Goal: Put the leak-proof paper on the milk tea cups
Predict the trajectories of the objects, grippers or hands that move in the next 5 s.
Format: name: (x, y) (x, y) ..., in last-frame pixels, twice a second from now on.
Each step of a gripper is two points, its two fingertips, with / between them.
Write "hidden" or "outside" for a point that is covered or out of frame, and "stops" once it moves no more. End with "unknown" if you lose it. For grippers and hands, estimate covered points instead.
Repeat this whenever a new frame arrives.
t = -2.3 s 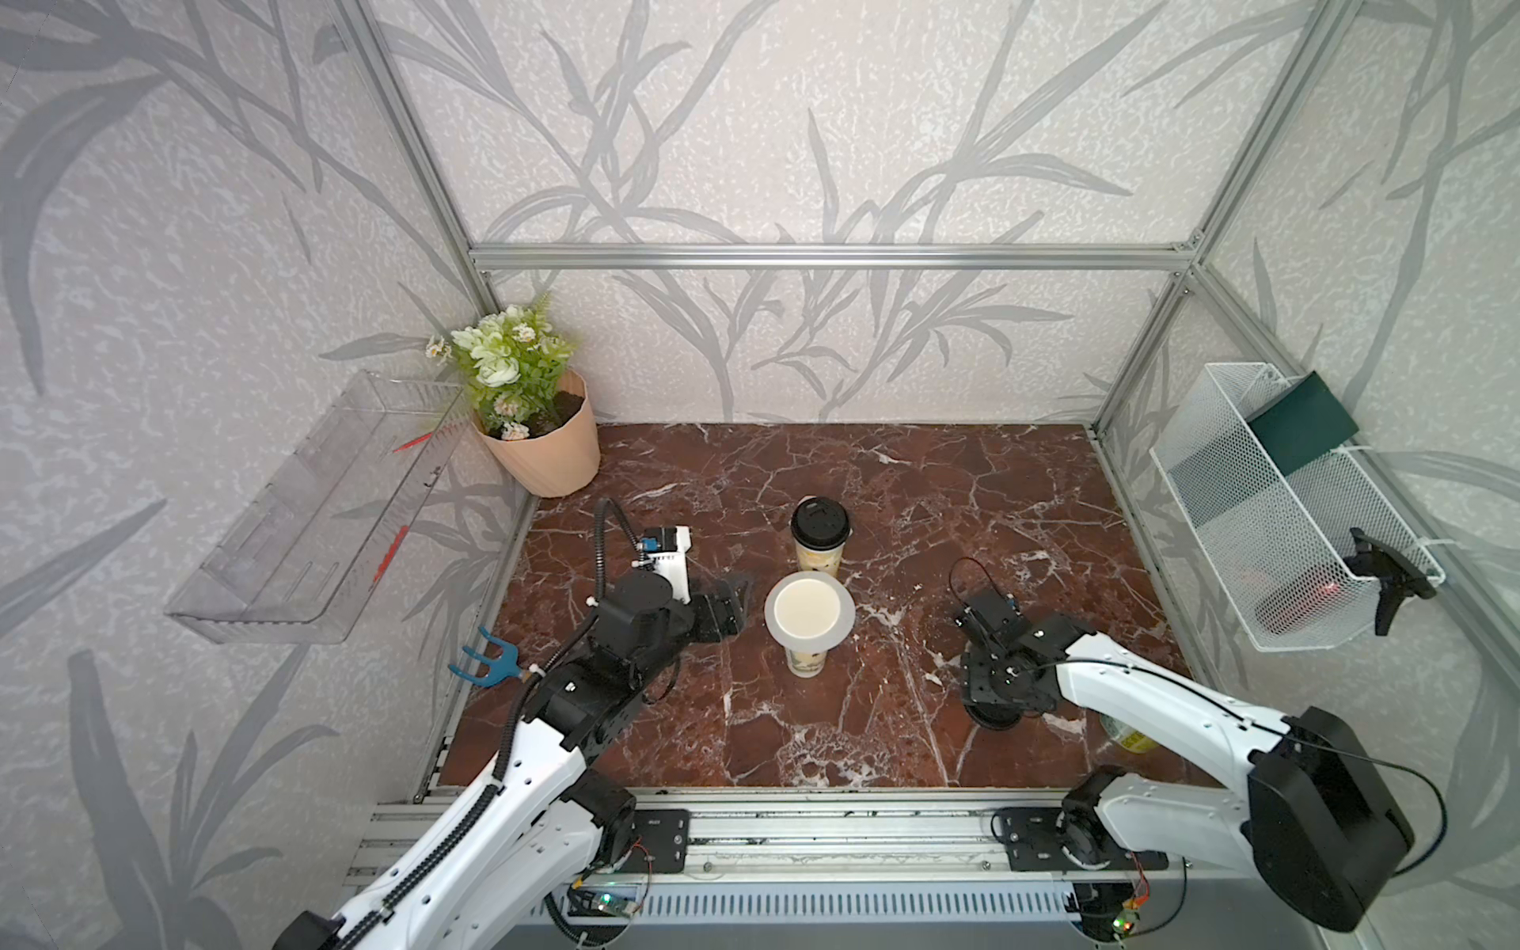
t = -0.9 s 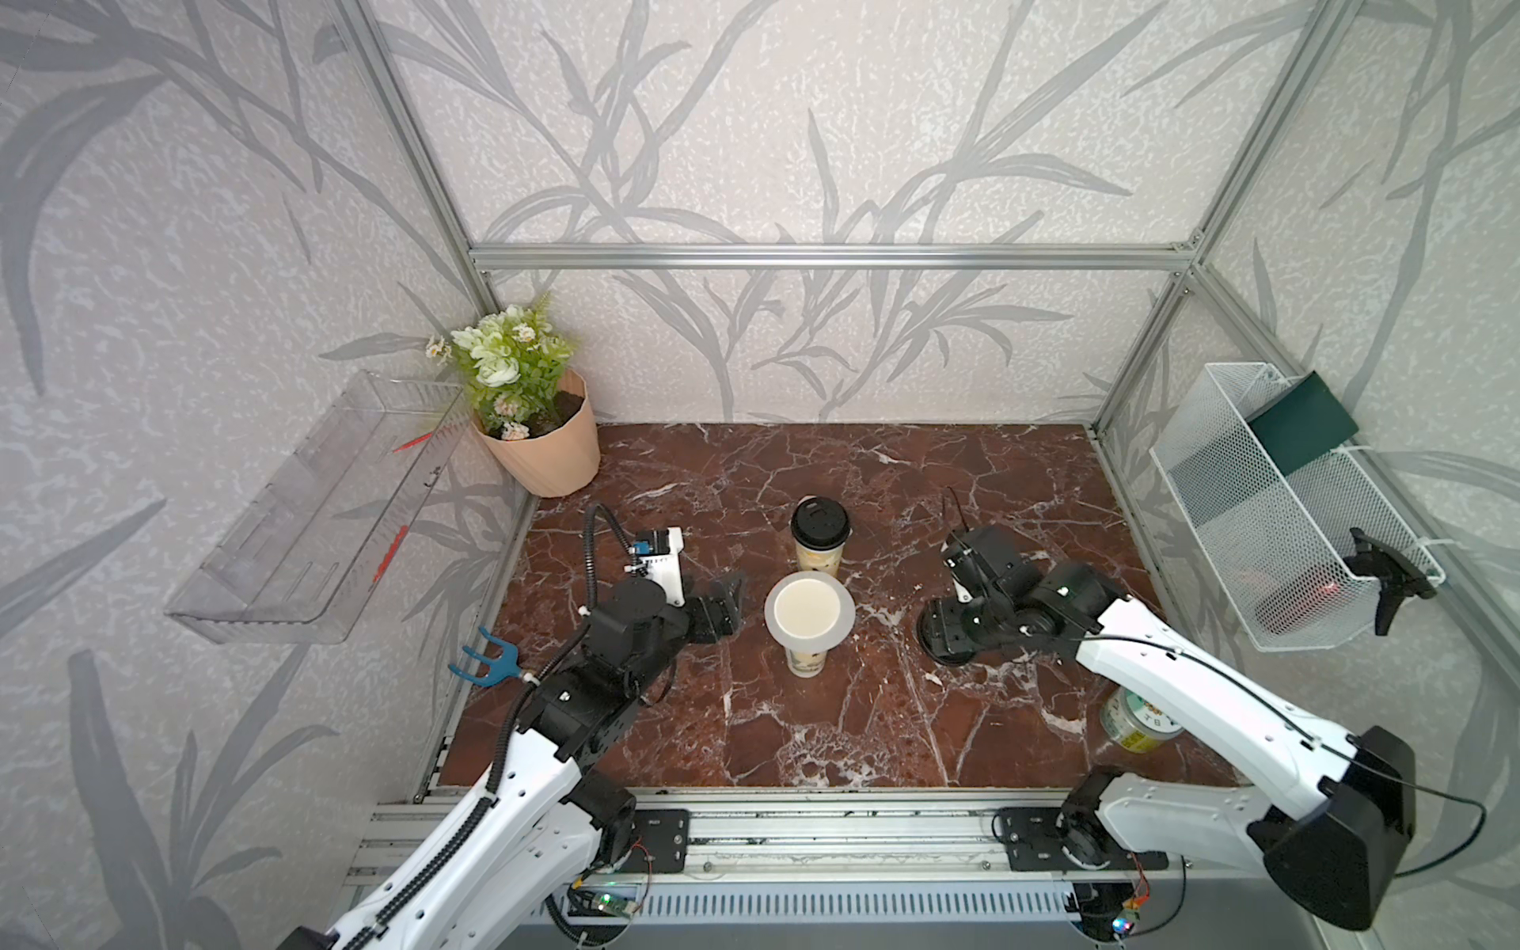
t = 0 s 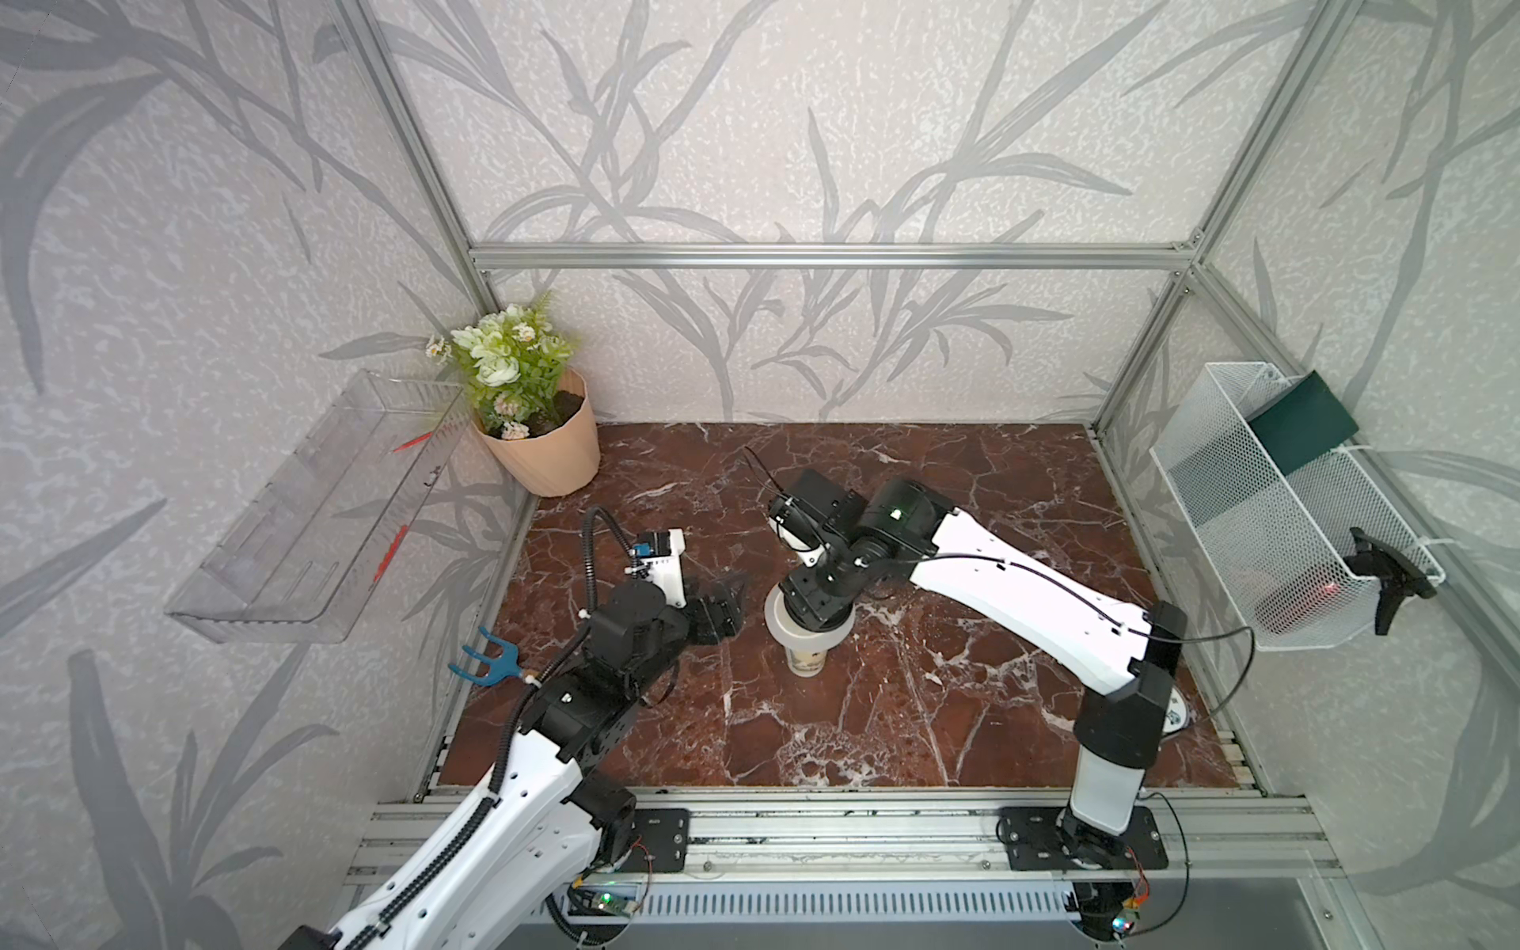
left gripper: (743, 577)/(739, 627) (743, 582)/(739, 629) (743, 582)/(739, 629) (762, 589)/(753, 634) (776, 585)/(766, 629) (776, 588)/(766, 631) (769, 591)/(760, 634) (775, 582)/(768, 623) (782, 572)/(777, 613) stops
right gripper: (789, 587)/(829, 622) (781, 594)/(829, 625) (781, 594)/(829, 625) (779, 596)/(826, 627) (779, 594)/(821, 630) (778, 592)/(815, 633) (777, 588)/(804, 634) (777, 593)/(806, 639) (776, 599)/(810, 644) (772, 602)/(808, 647) (772, 606)/(802, 654)

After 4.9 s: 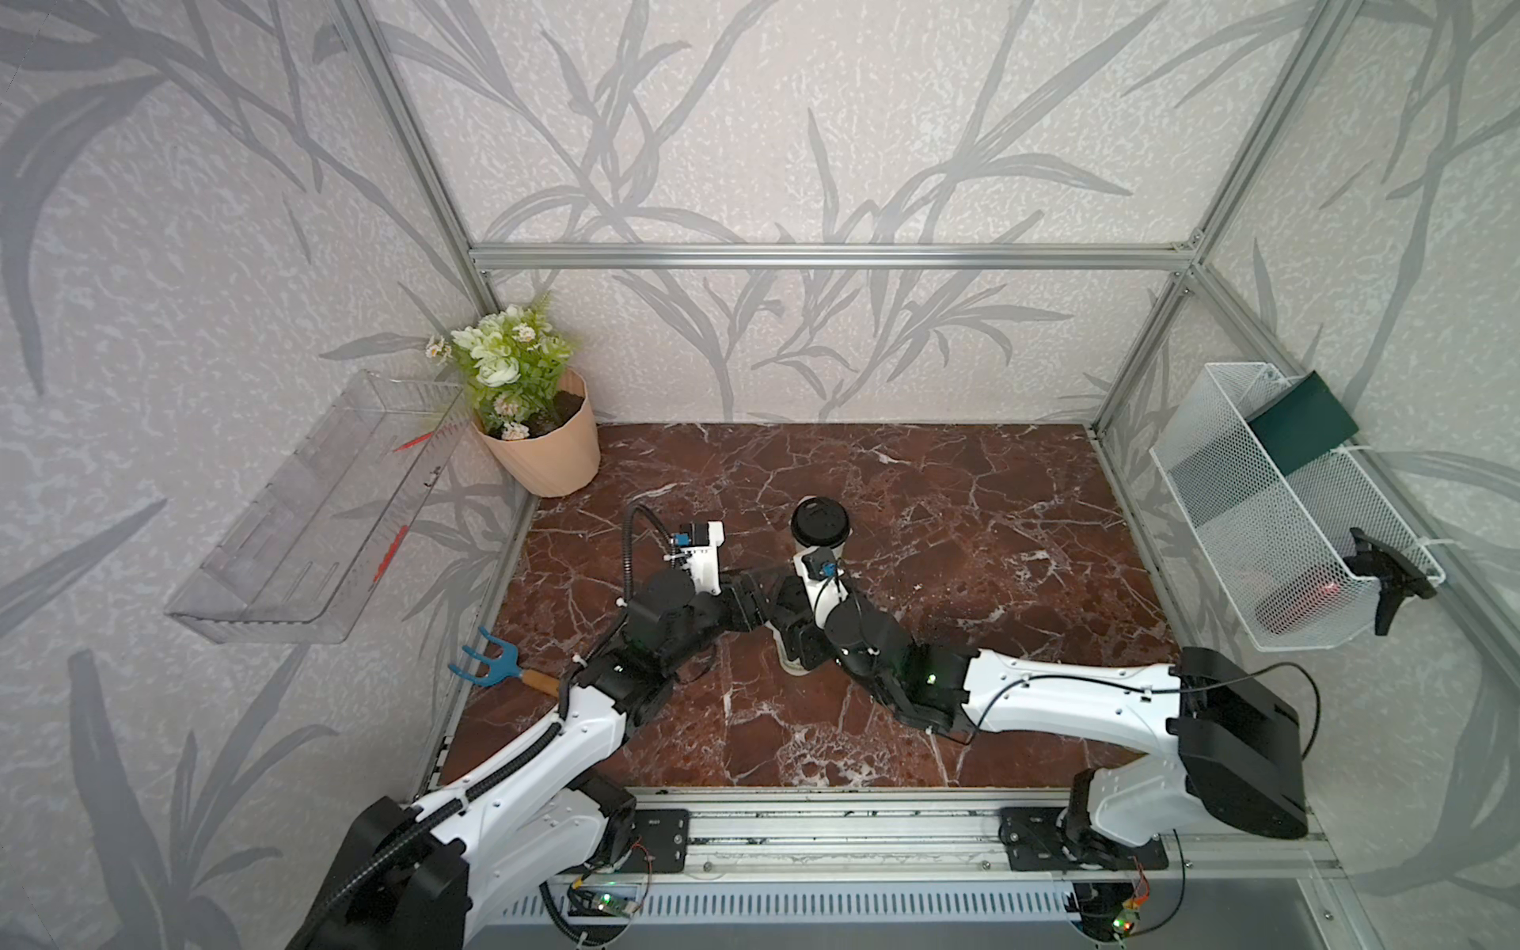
right gripper: (772, 606)/(803, 653) (773, 609)/(802, 657) (779, 612)/(808, 660) (786, 615)/(815, 659) (793, 620)/(823, 660) (803, 628)/(834, 669) (817, 628)/(845, 668) (836, 618)/(857, 656) (836, 615)/(857, 653) (835, 612)/(855, 650) (828, 594)/(841, 635)

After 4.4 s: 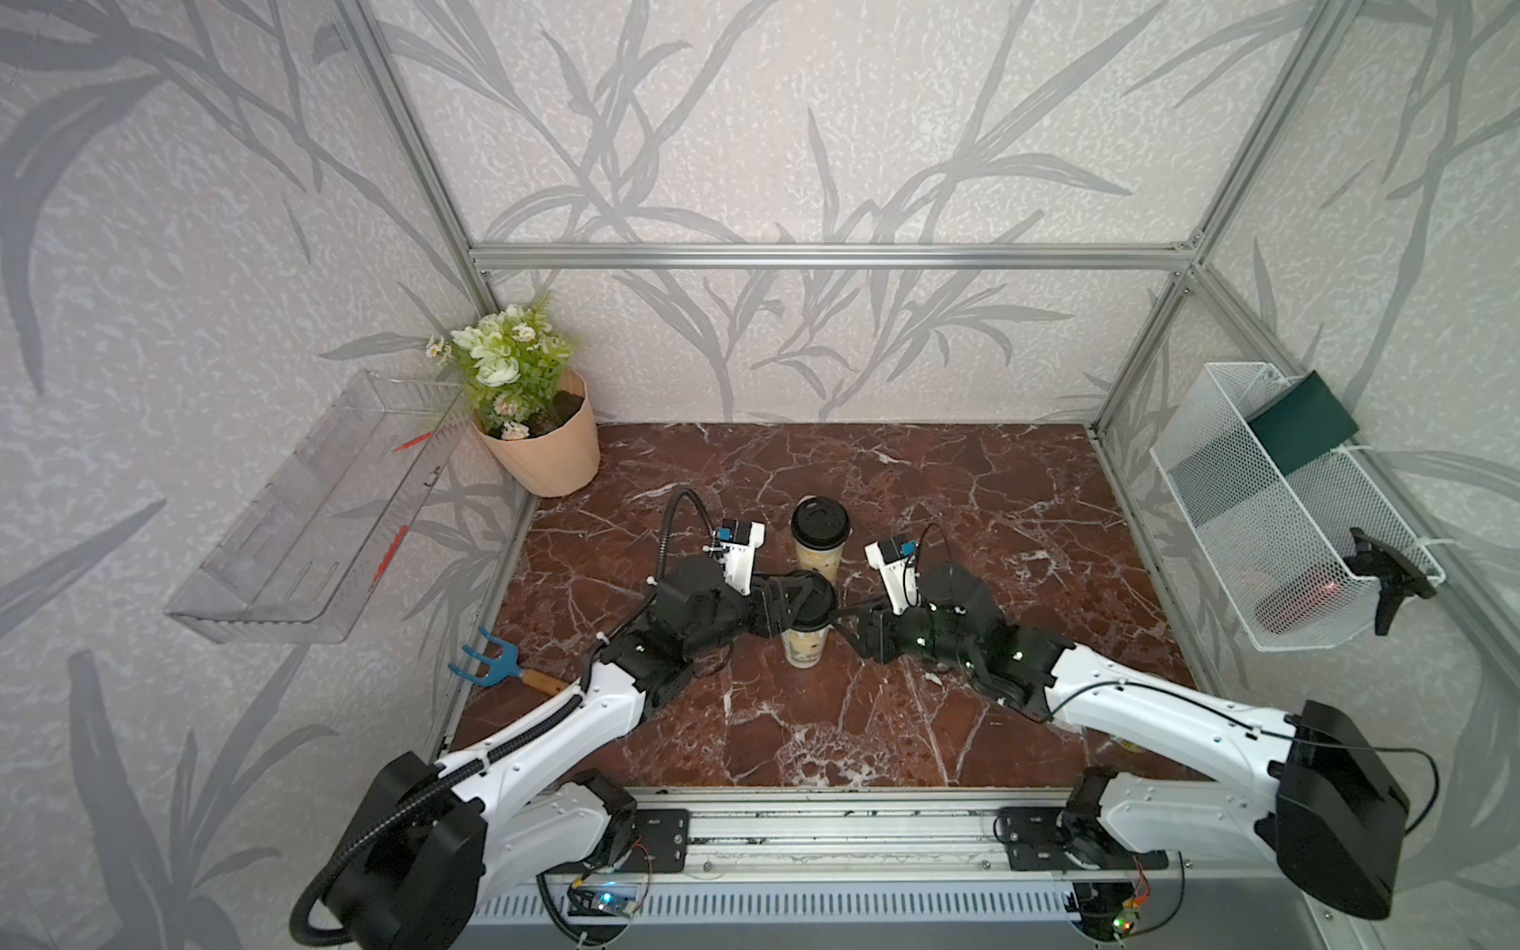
left gripper: (805, 577)/(798, 622) (801, 581)/(795, 626) (784, 582)/(783, 627) (749, 578)/(756, 620) (758, 583)/(765, 619) (762, 586)/(767, 616) (766, 585)/(771, 612) (764, 570)/(770, 609) (760, 571)/(766, 614) (756, 579)/(762, 622) (748, 596)/(753, 637)
right gripper: (836, 615)/(857, 653) (829, 597)/(844, 638) (823, 584)/(834, 627) stops

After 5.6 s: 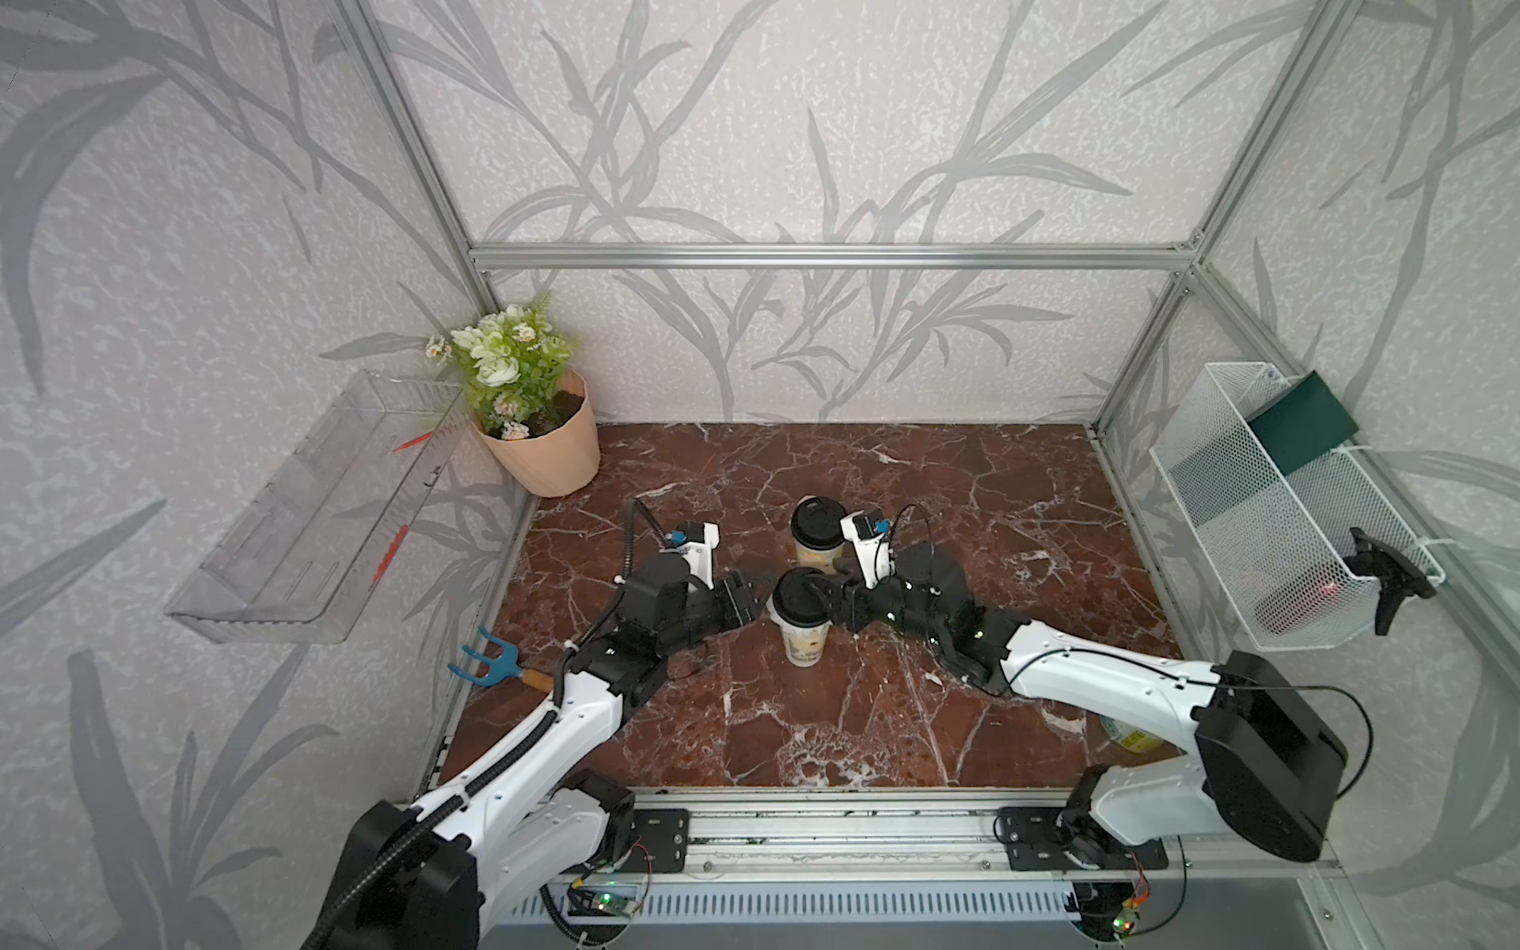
left gripper: (751, 572)/(758, 617) (765, 575)/(769, 610) (774, 572)/(777, 606) (784, 568)/(781, 603) (773, 590)/(771, 627) (751, 639)/(748, 677) (761, 605)/(762, 643) (774, 588)/(775, 623) (773, 591)/(773, 625) (764, 605)/(763, 643) (782, 603)/(777, 639)

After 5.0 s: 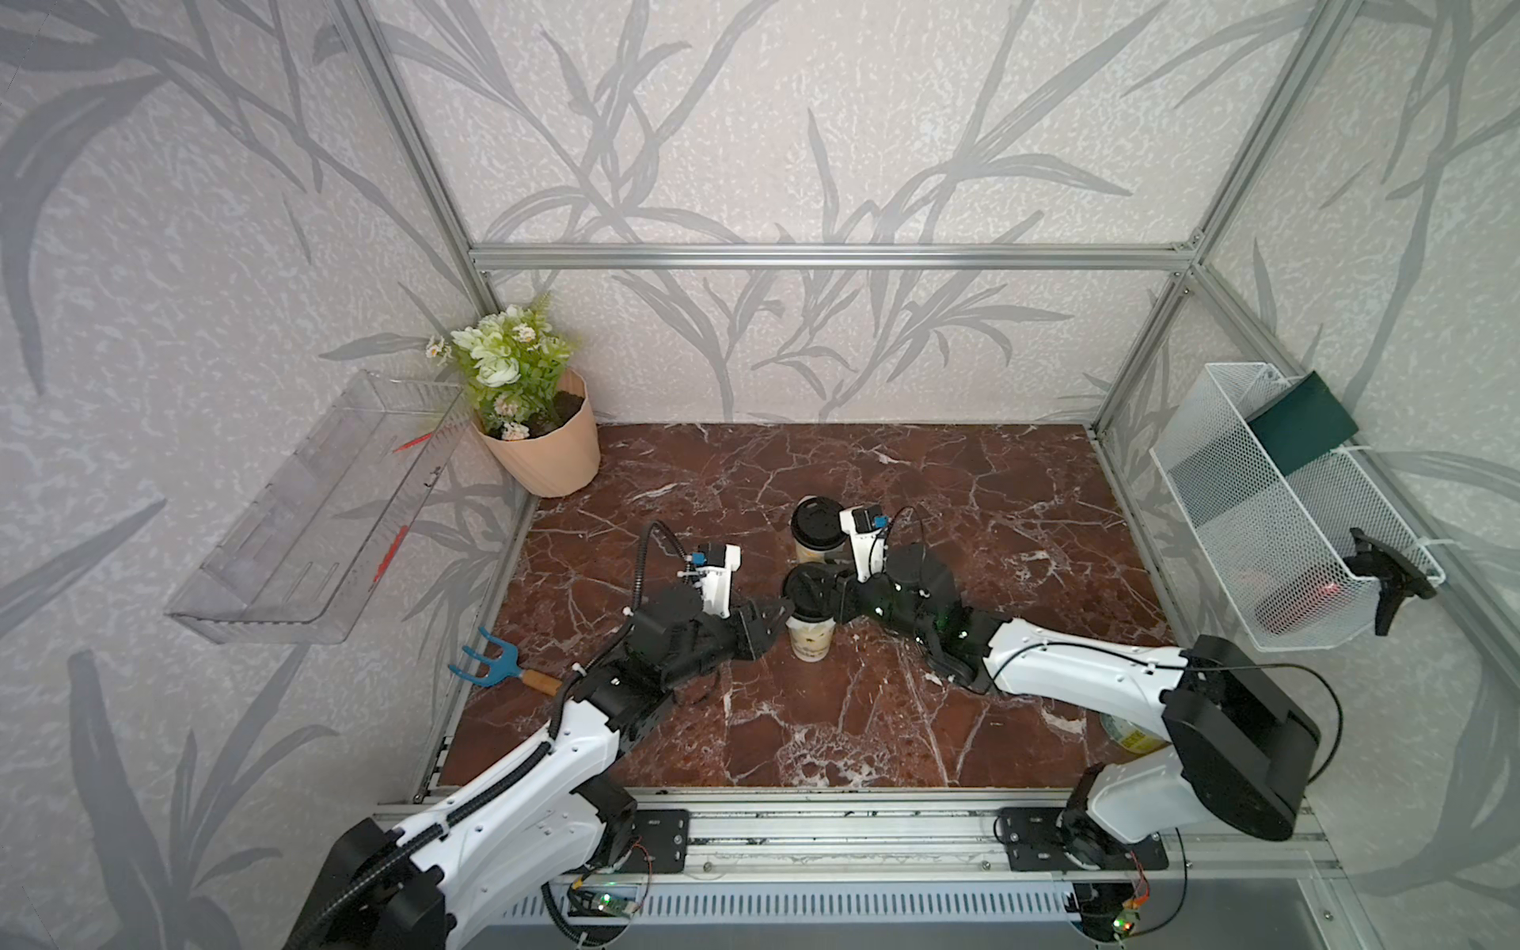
left gripper: (781, 603)/(777, 639) (784, 598)/(779, 636) (786, 598)/(781, 634) (786, 598)/(781, 634) (762, 596)/(762, 636) (803, 568)/(798, 610) (803, 566)/(797, 609) (803, 564)/(796, 607) (803, 560)/(798, 603) stops

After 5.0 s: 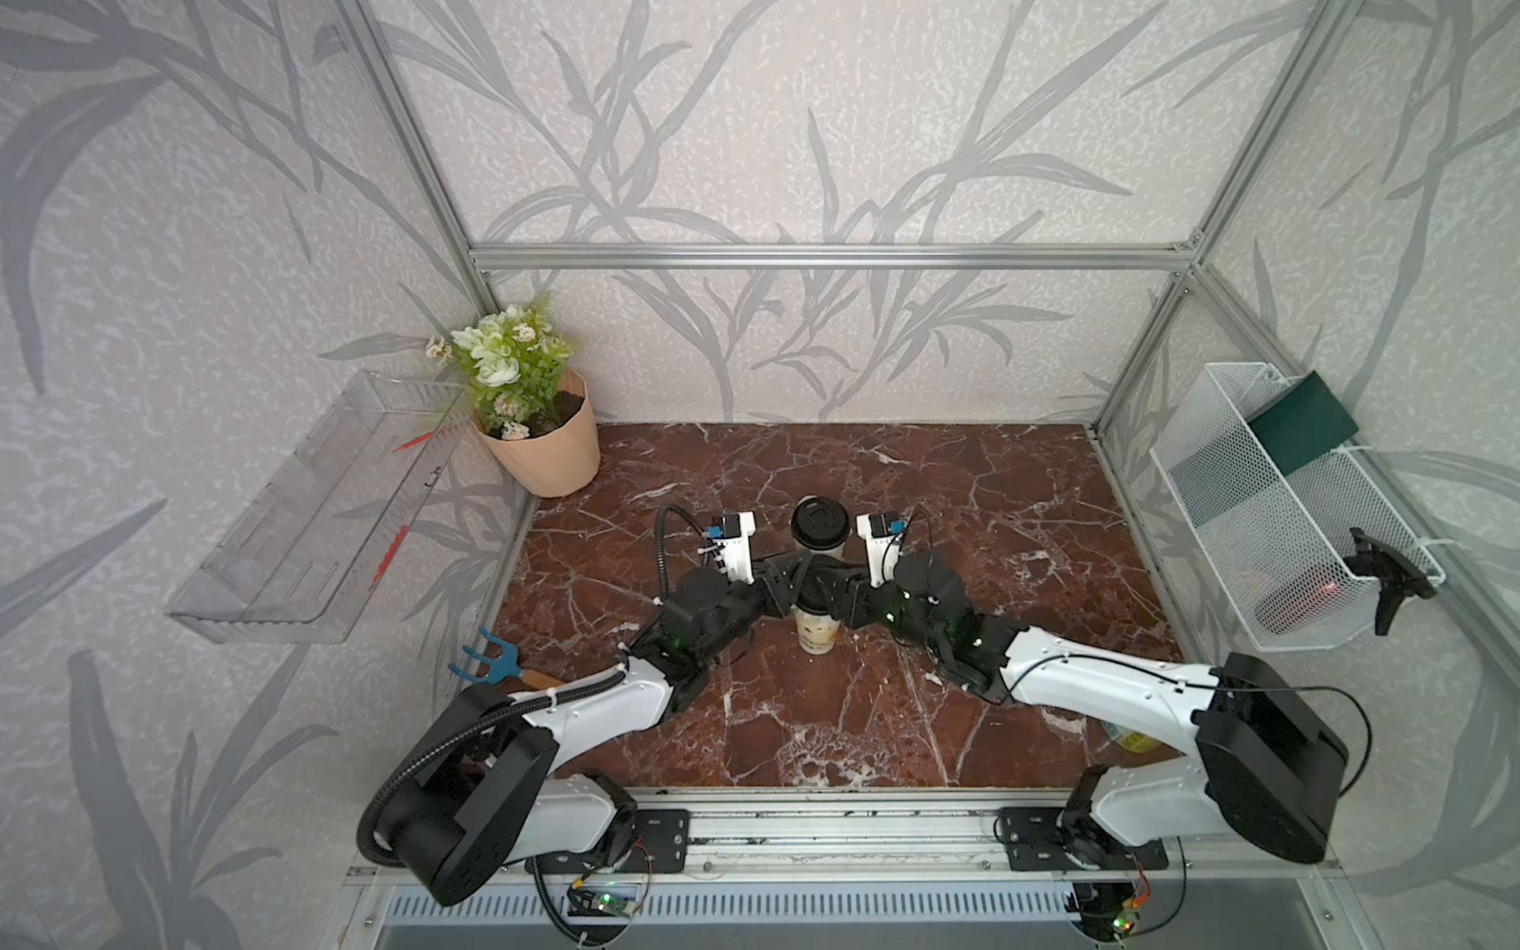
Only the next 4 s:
left gripper: (803, 551)/(803, 594) (803, 563)/(797, 608) (802, 570)/(795, 616) (801, 570)/(794, 616) (803, 563)/(798, 608) (803, 565)/(798, 610) (724, 537)/(729, 579) (556, 625)/(563, 660) (629, 577)/(636, 611)
right gripper: (829, 572)/(841, 617) (827, 571)/(839, 617) (831, 568)/(841, 615) (832, 567)/(841, 615) (834, 564)/(844, 612) (838, 560)/(848, 608) (891, 537)/(905, 584) (974, 591)/(979, 627) (975, 571)/(979, 603)

